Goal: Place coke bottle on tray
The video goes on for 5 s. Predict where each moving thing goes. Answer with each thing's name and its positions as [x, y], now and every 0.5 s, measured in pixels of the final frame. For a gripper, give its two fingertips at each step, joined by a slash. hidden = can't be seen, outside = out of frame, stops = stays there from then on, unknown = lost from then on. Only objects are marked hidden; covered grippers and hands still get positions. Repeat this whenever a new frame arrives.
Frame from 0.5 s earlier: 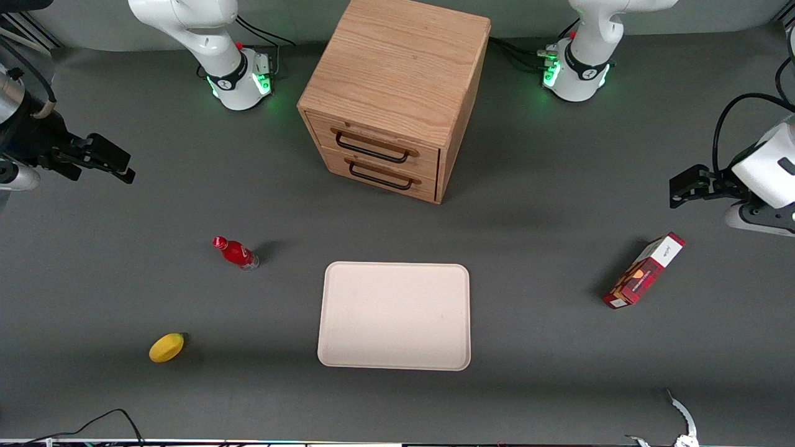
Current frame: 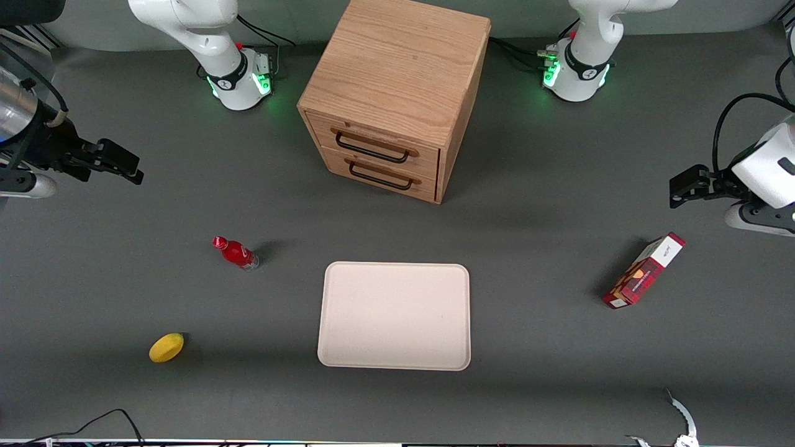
red coke bottle: [237, 253] [237, 253] [237, 253] [237, 253] [237, 253] [237, 253] [237, 253] [237, 253] [237, 254] [235, 252] [208, 227]
gripper: [91, 177]/[140, 180] [111, 196]/[156, 198] [138, 230]/[179, 233] [171, 236]/[211, 236] [188, 240]/[226, 237] [198, 243]/[232, 241] [203, 246]/[234, 243] [209, 250]/[235, 248] [218, 251]/[230, 250] [216, 251]/[228, 250] [184, 226]/[197, 225]

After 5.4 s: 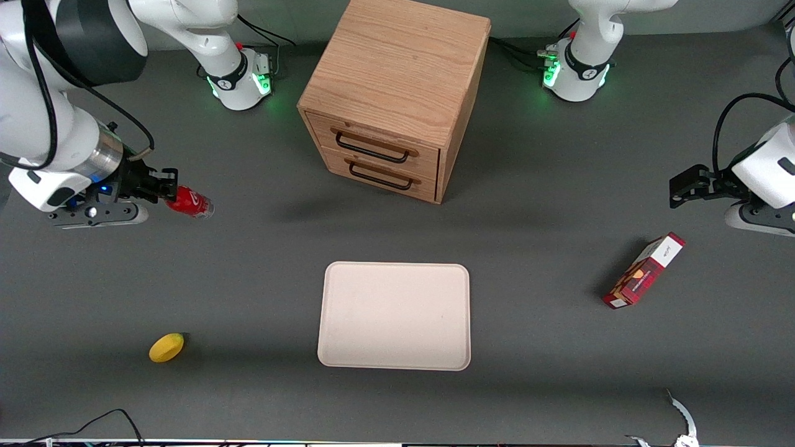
red coke bottle: [185, 200] [217, 212] [269, 240] [304, 280] [318, 320] [326, 328] [330, 332] stops
gripper: [158, 199]/[174, 198] [188, 209]/[204, 206] [248, 238]/[263, 234] [286, 281]/[300, 276] [301, 317]/[314, 313] [312, 327]/[325, 323] [315, 329]/[328, 325] [310, 330]/[332, 324] [299, 333]/[339, 321] [262, 305]/[307, 295] [174, 279]/[221, 277]

